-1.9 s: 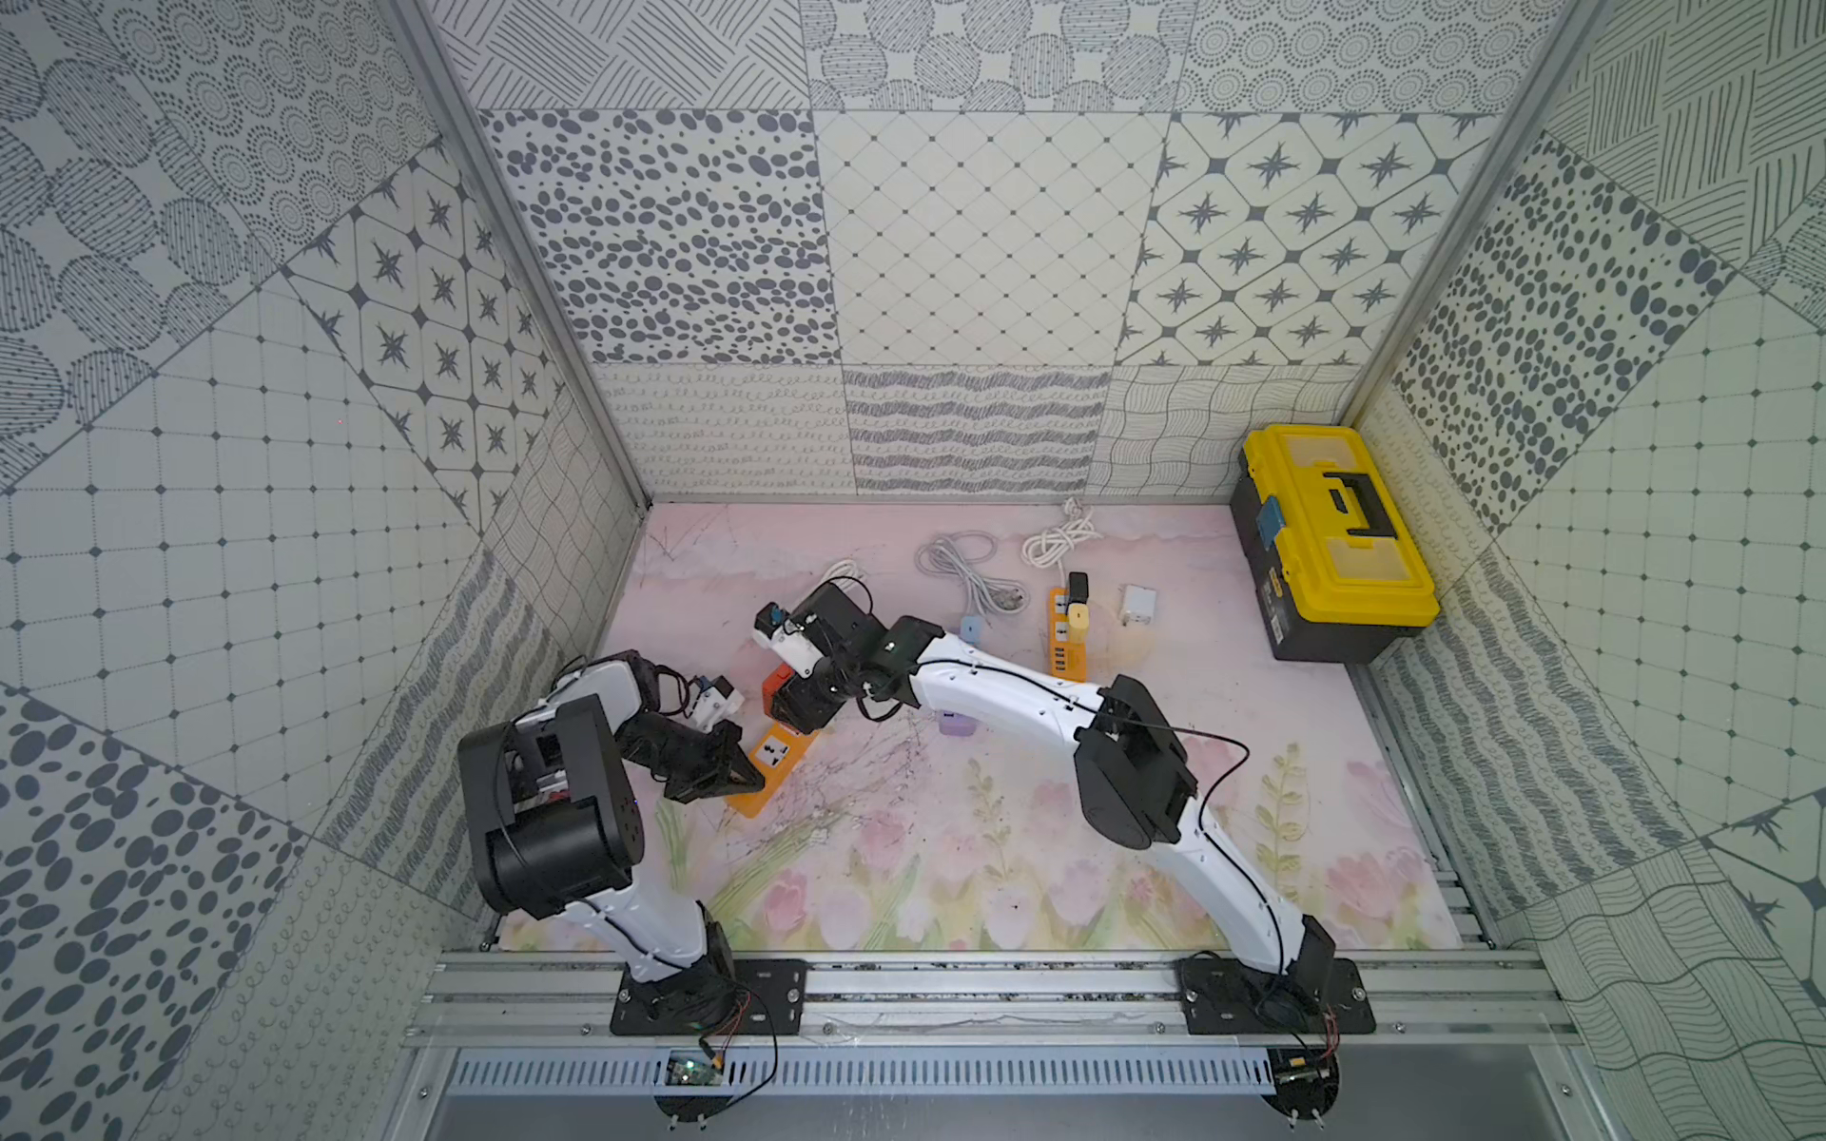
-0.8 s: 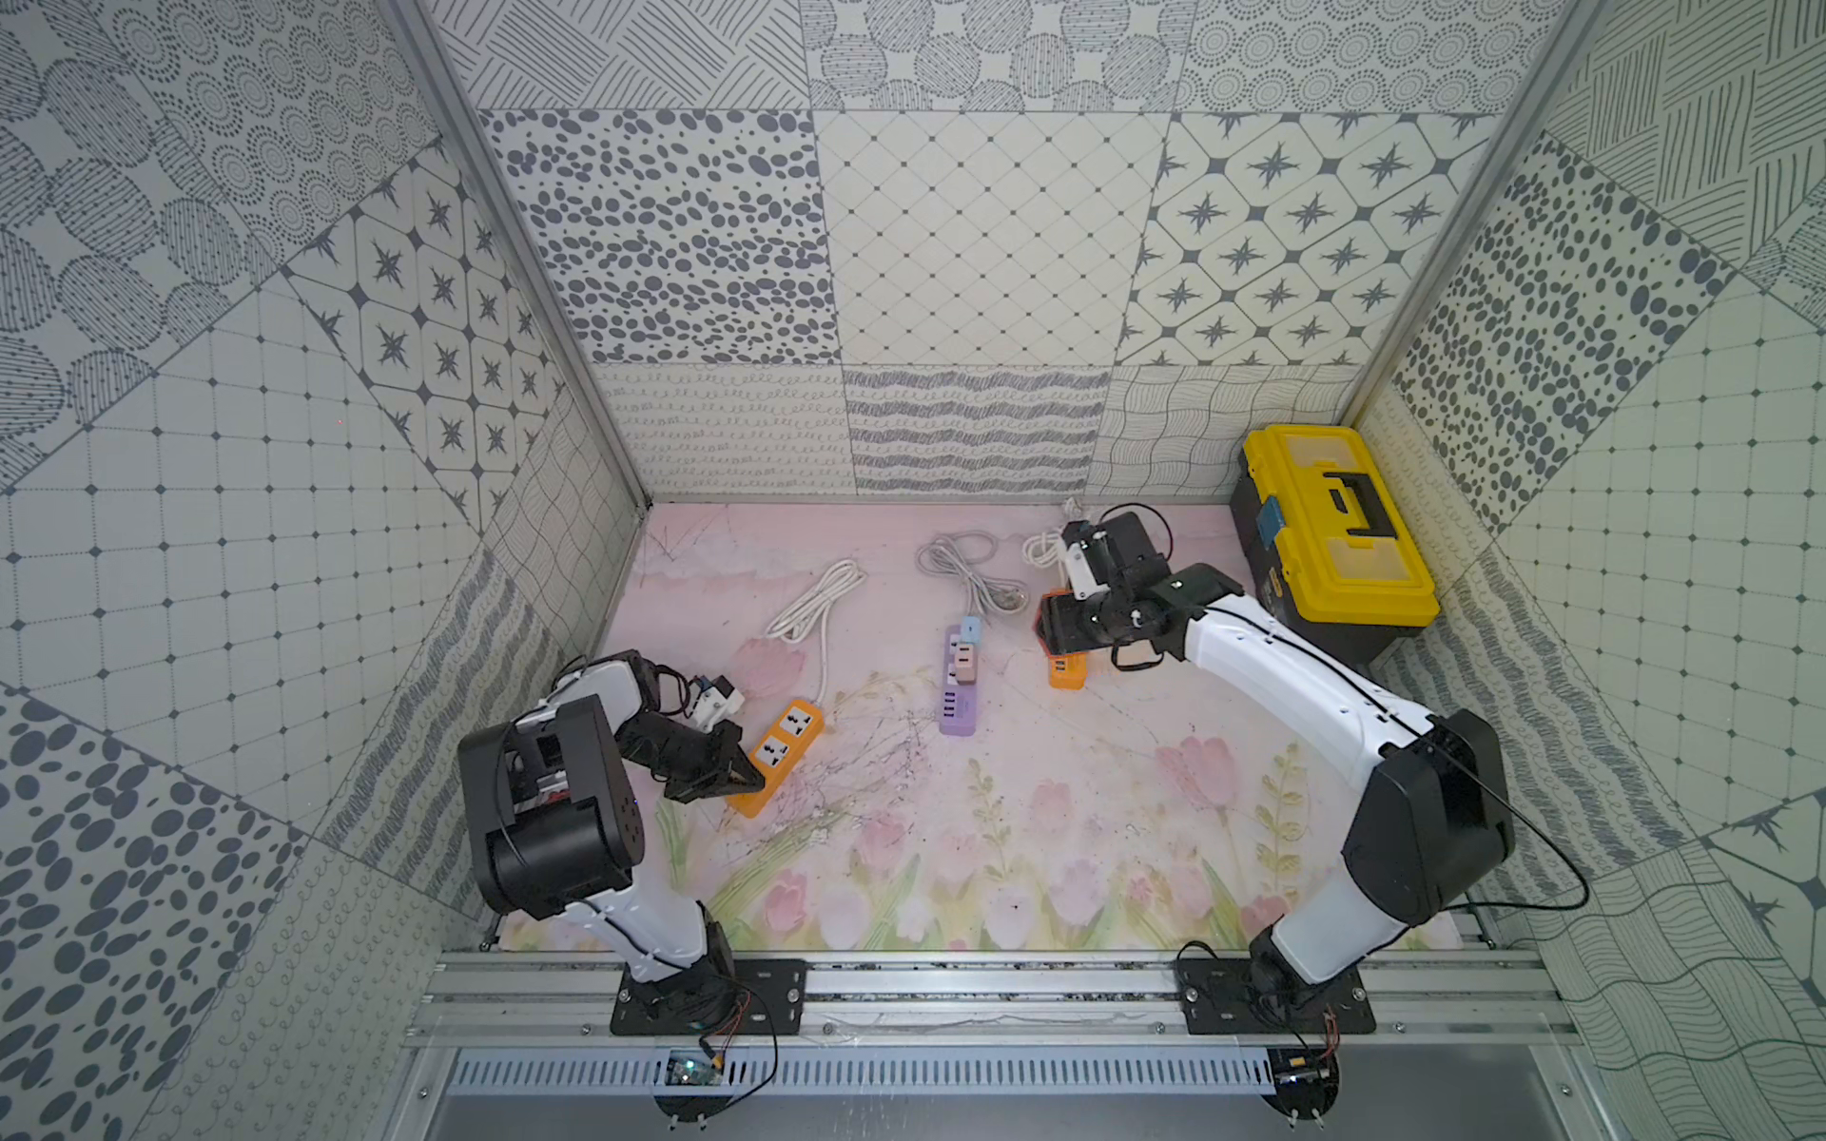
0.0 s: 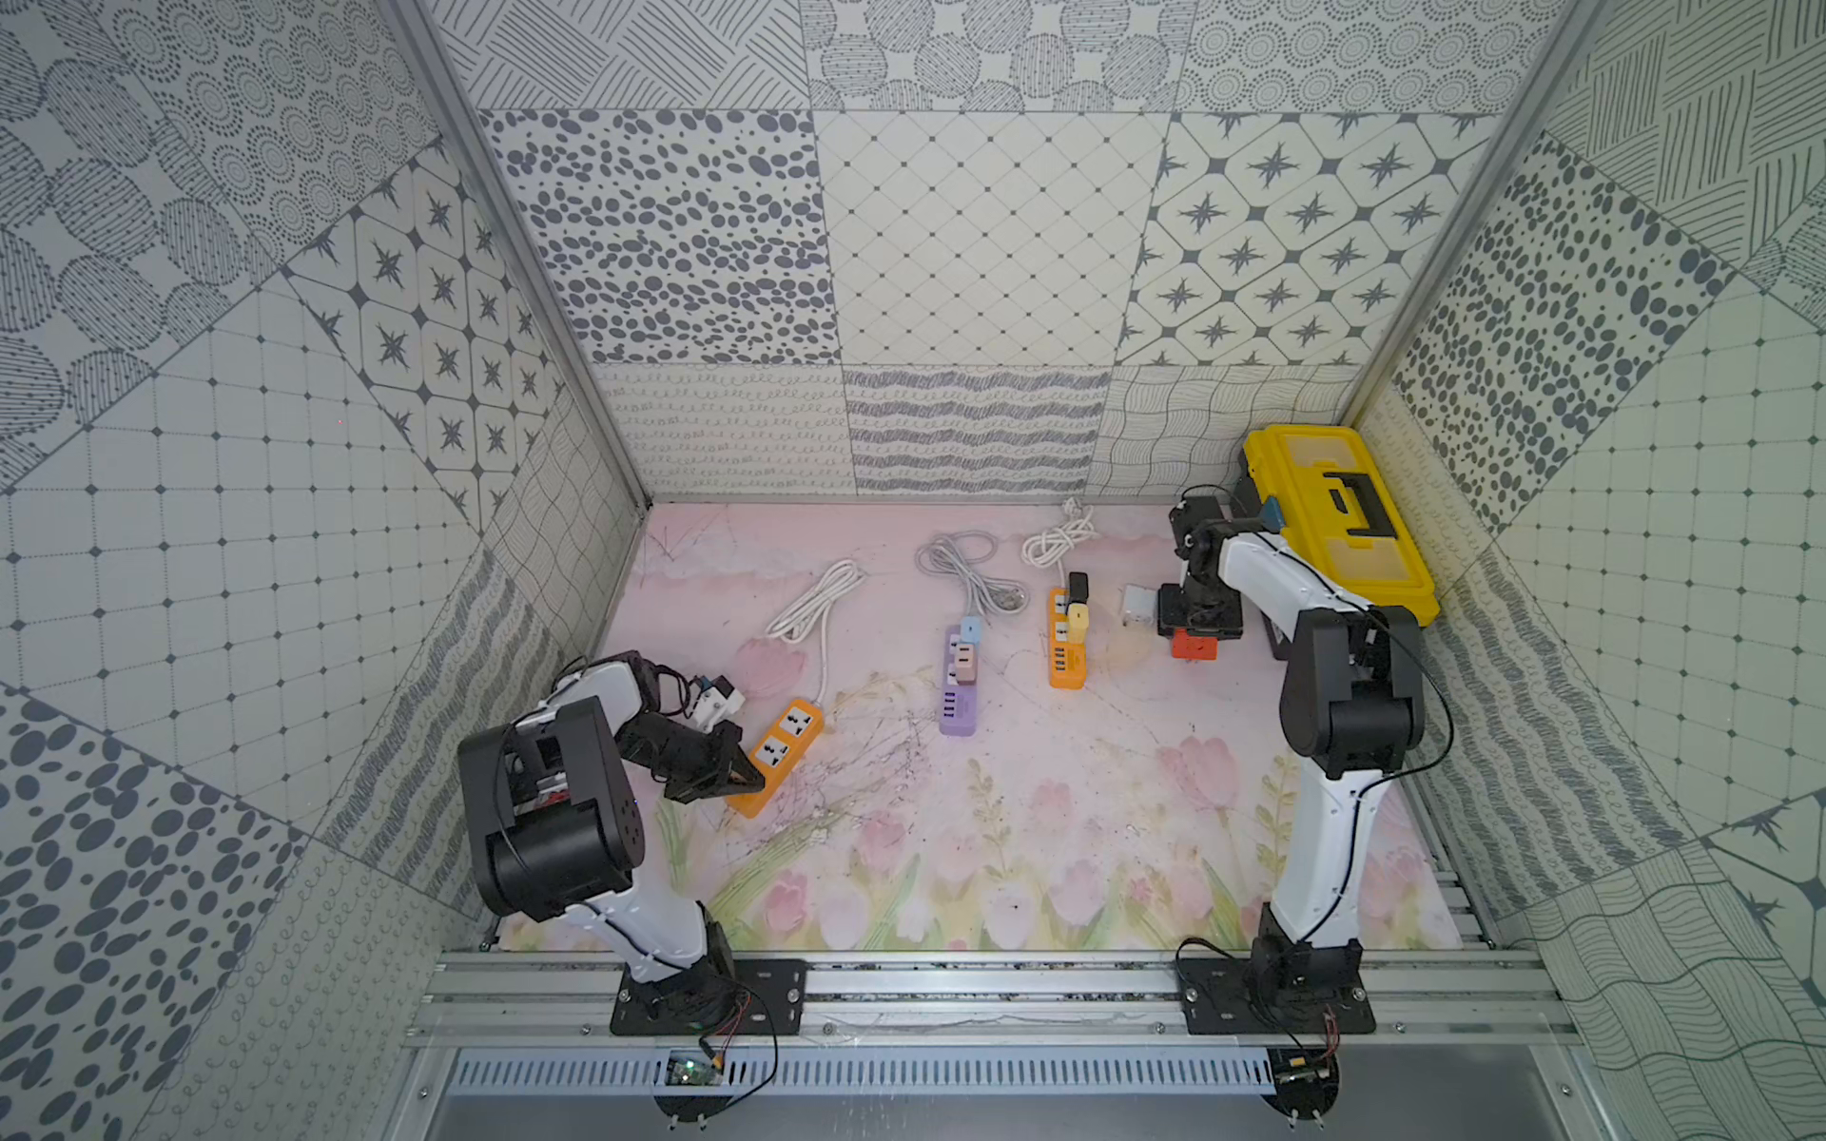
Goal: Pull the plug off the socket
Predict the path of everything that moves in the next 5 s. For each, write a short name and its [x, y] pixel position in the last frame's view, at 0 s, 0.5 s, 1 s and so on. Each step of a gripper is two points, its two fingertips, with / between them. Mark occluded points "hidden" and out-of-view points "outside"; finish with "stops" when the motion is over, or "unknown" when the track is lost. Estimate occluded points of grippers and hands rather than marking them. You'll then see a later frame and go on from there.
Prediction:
orange power strip with white sockets: [773, 756] [773, 756] [771, 758] [770, 759] [770, 759] [770, 759] [759, 731] [743, 699] [727, 685] stops
robot's left gripper: [756, 780]/[756, 780] [756, 780]/[756, 780] [744, 765]/[745, 765] [757, 741]/[782, 748] [777, 742]/[806, 756] [762, 726]/[804, 746] [767, 720]/[796, 731] [723, 666]/[754, 668] [706, 661]/[743, 662] [699, 657]/[748, 659] [718, 720]/[764, 724]
robot's right gripper: [1172, 635]/[1216, 637] [1165, 626]/[1222, 627] [1149, 568]/[1213, 572] [1056, 672]/[1109, 667] [1062, 704]/[1113, 700] [1063, 704]/[1114, 700] [1063, 704]/[1114, 700] [1061, 706]/[1112, 702] [1006, 737]/[1058, 725] [944, 716]/[998, 704] [937, 715]/[987, 705]

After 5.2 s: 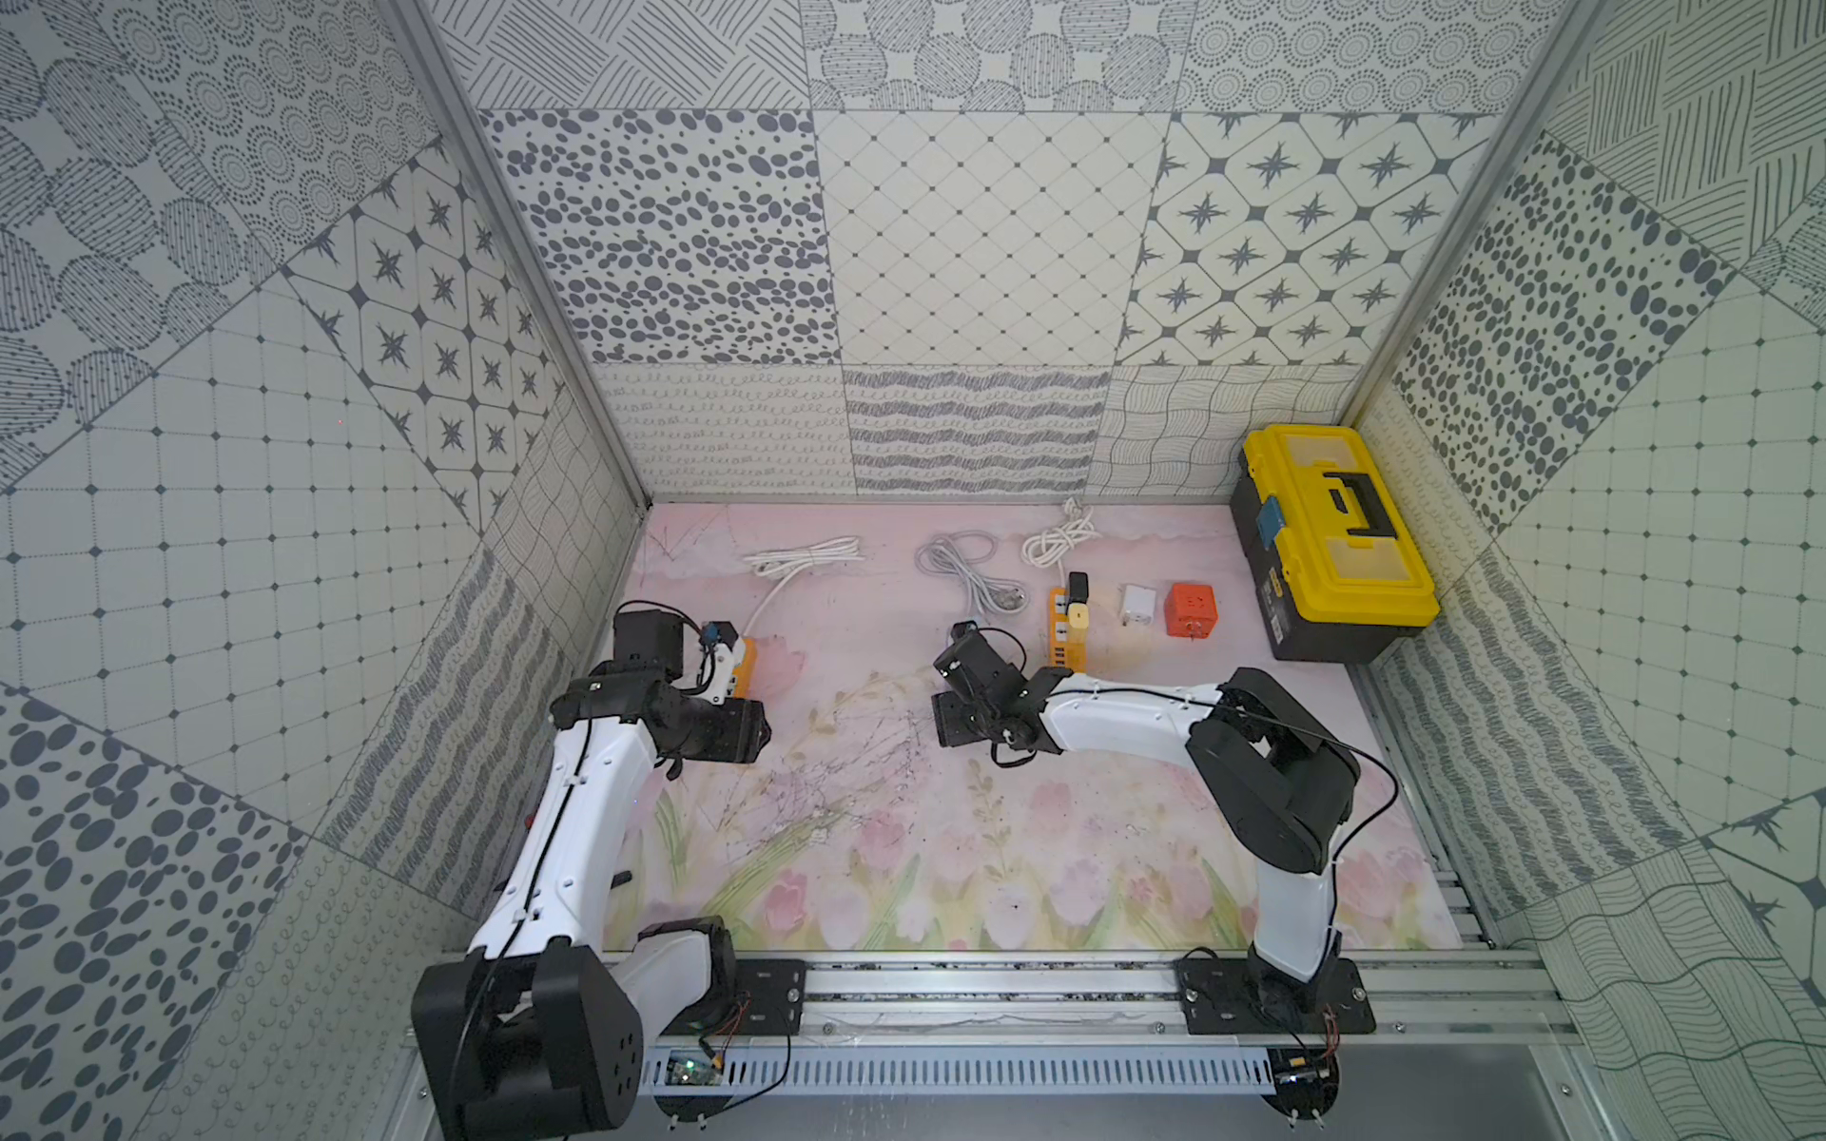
purple power strip: [959, 679] [953, 682] [916, 735] [881, 786] [872, 805] stops
robot's left gripper: [719, 726]/[765, 730] [719, 729]/[765, 733] [726, 732]/[771, 737] [757, 733]/[795, 740] [802, 748]/[820, 753] [835, 754]/[835, 755] [845, 760]/[845, 760] stops
robot's right gripper: [939, 715]/[982, 706] [938, 719]/[973, 710] [911, 778]/[945, 760] [879, 841]/[914, 817] [855, 858]/[900, 825] [895, 786]/[939, 768] [868, 794]/[913, 768] [856, 802]/[899, 774] [863, 796]/[891, 779] stops

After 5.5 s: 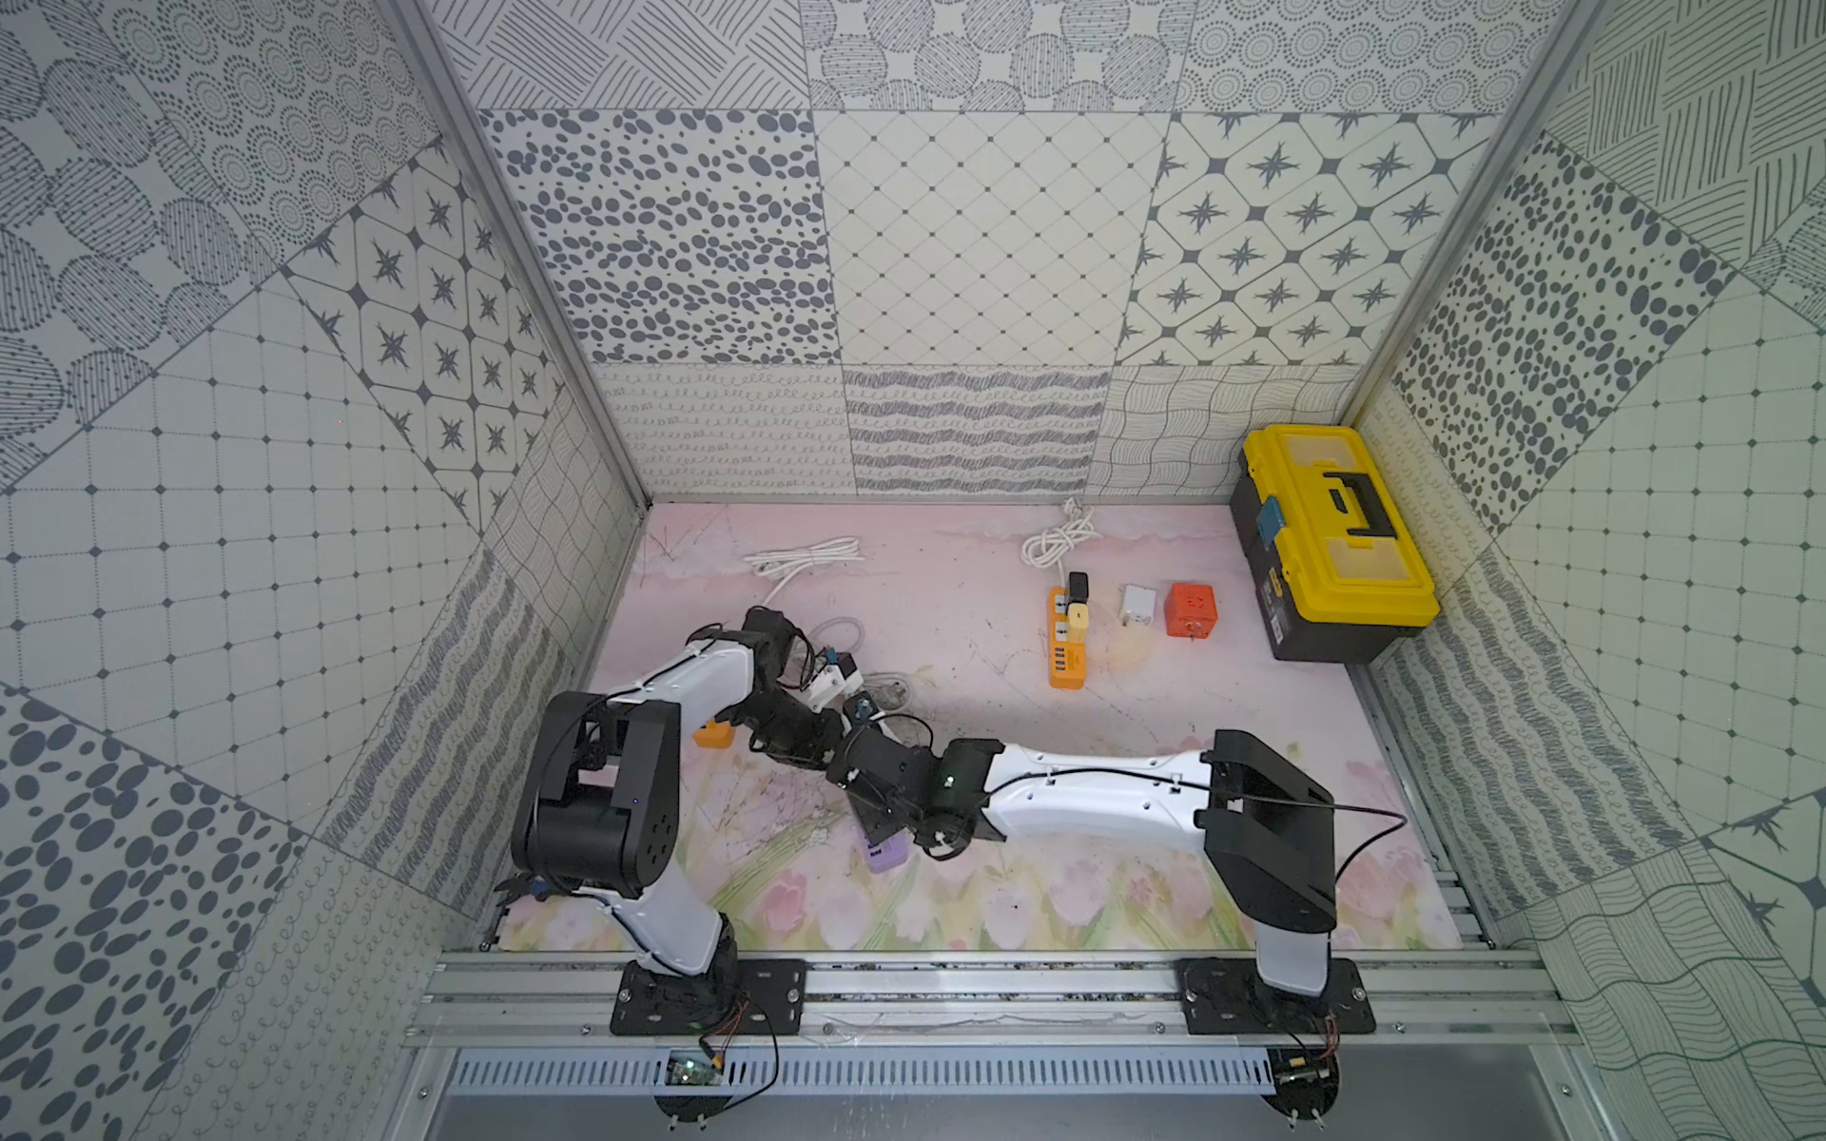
small pink plug: hidden hidden [1010, 711] [1145, 696] [1136, 666] [1137, 663] hidden [1138, 665] stops
robot's right gripper: [864, 793]/[885, 781] [867, 782]/[888, 771] [1016, 697]/[1036, 697] [1157, 697]/[1169, 711] [1143, 664]/[1153, 677] [1133, 657]/[1160, 685] [1113, 635]/[1152, 650] [968, 730]/[1010, 717] [869, 764]/[904, 741] [848, 764]/[881, 742] [849, 765]/[875, 748]

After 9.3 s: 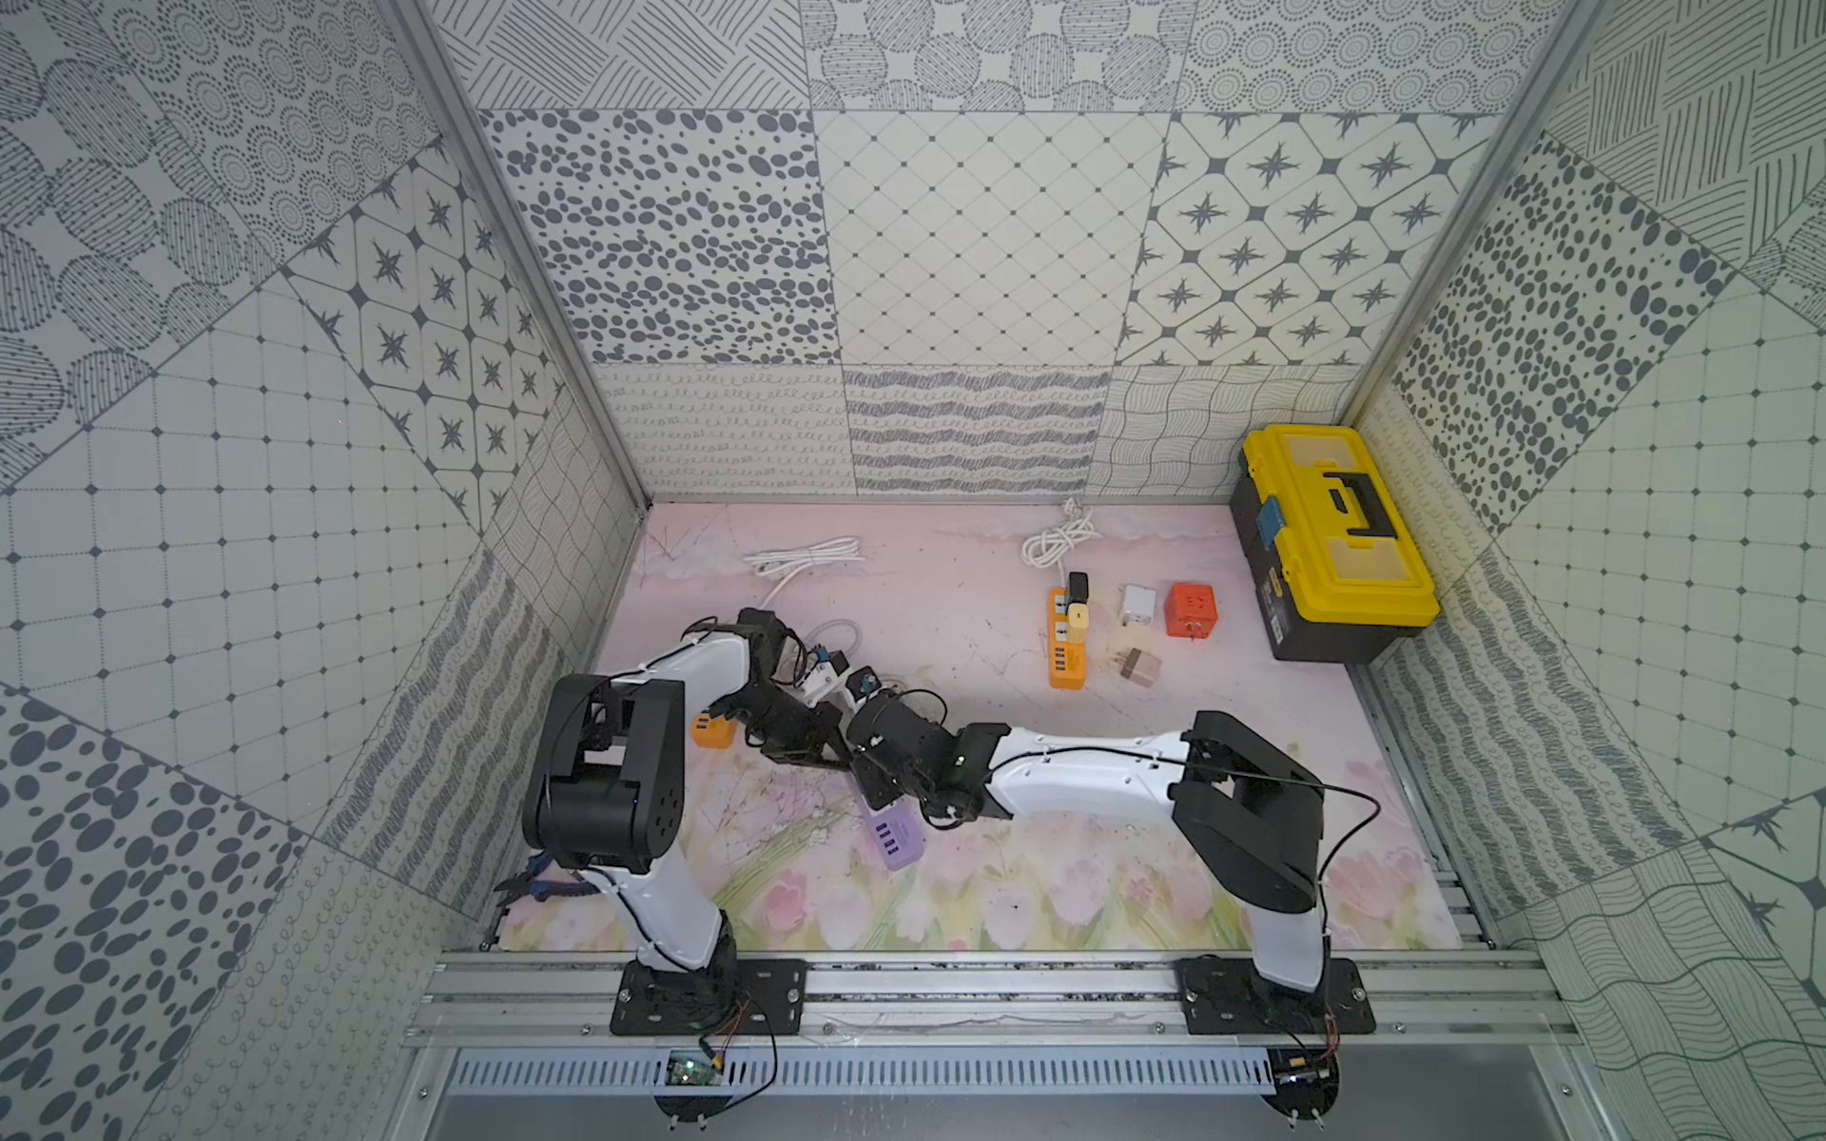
small light blue plug: hidden hidden [950, 705] [1062, 703] [1183, 702] [1199, 686] [1195, 676] hidden hidden [1198, 679] [1198, 679]
robot's left gripper: [849, 759]/[849, 759] [848, 760]/[848, 760] [847, 759]/[848, 759] [847, 759]/[847, 759] [847, 759]/[847, 759] [846, 758]/[847, 758] [846, 758]/[847, 758] [837, 727]/[842, 729] [766, 697]/[787, 703] [727, 716]/[750, 716] [728, 719]/[749, 719]
robot's right gripper: [856, 762]/[875, 750] [843, 762]/[864, 748] [926, 716]/[947, 710] [1124, 675]/[1141, 684] [1211, 685]/[1222, 701] [1200, 661]/[1211, 677] [1195, 650]/[1224, 686] [1116, 655]/[1161, 666] [918, 781]/[967, 750] [846, 822]/[895, 781] [860, 787]/[894, 768]

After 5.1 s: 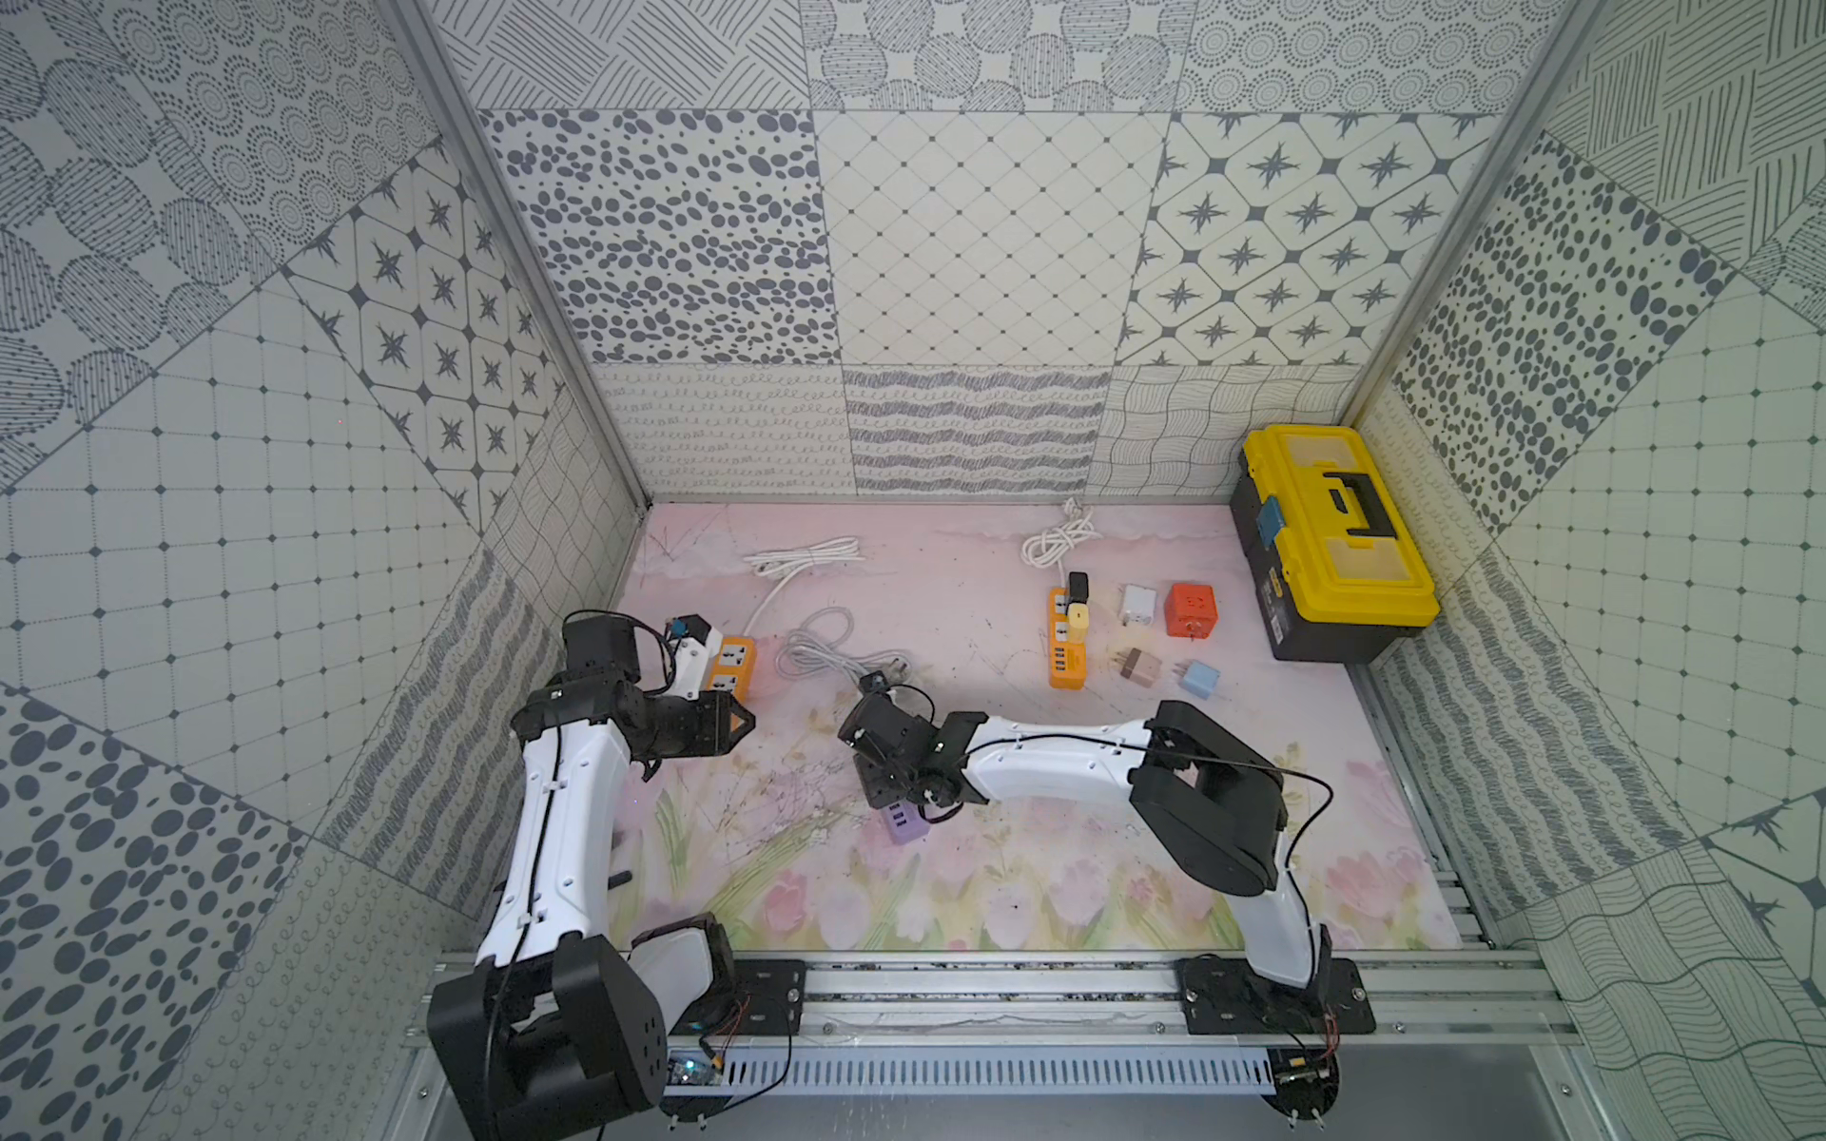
purple power strip: [890, 784] [865, 756] [832, 748] [805, 762] stops
orange power strip with black and yellow plugs: [1067, 636] [1067, 636] [1067, 636] [1067, 636] [1067, 636] [1067, 636] [1057, 648] [1008, 706] [968, 753] [954, 770] [956, 770]
robot's left gripper: [728, 719]/[749, 719] [728, 719]/[749, 719] [729, 720]/[749, 720] [734, 717]/[756, 717] [752, 714]/[773, 716] [762, 718]/[782, 721] [763, 719]/[782, 722] [763, 719]/[782, 722] [766, 720]/[784, 723] [803, 711]/[820, 718] [910, 726]/[910, 726]
robot's right gripper: [867, 770]/[902, 755] [861, 715]/[896, 706] [790, 760]/[835, 743] [855, 723]/[911, 708] [1027, 671]/[1082, 676] [1038, 675]/[1092, 676] [1044, 672]/[1076, 672] [1008, 735]/[1043, 727] [955, 814]/[991, 800] [945, 808]/[997, 790] [1013, 763]/[1062, 761]

